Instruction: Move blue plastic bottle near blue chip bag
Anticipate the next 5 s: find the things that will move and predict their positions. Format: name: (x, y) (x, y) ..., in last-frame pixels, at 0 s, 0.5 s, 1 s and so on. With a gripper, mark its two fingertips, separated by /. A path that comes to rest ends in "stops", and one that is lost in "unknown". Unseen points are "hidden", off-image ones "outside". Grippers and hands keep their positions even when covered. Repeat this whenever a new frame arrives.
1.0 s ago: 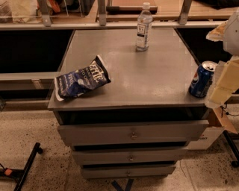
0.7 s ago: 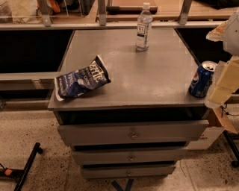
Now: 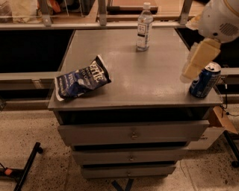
robot gripper with yellow fingers: (184, 79)/(187, 25) (170, 61)/(178, 22) (159, 46)/(167, 25) (158, 46)/(166, 25) (149, 45)/(158, 25) (140, 42)/(150, 24) (135, 38)/(145, 23) (129, 34)/(141, 22) (127, 33)/(139, 22) (126, 32)/(138, 21) (128, 29)/(139, 20)

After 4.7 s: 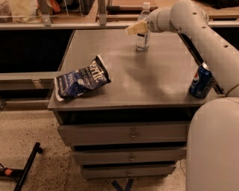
clear plastic bottle with white cap: (144, 28) (144, 27) (143, 27) (140, 27) (134, 29) (125, 32) (112, 40) (110, 40) (108, 40) stops
robot gripper with yellow fingers: (126, 31)/(138, 21) (129, 29)/(139, 20) (132, 26)/(140, 19) (131, 24)/(138, 18) (124, 25)/(131, 19) (115, 28)/(122, 21) (102, 37)/(110, 27) (100, 37)/(108, 27) (98, 38)/(107, 26) (96, 39)/(105, 26) (96, 40)/(106, 25)

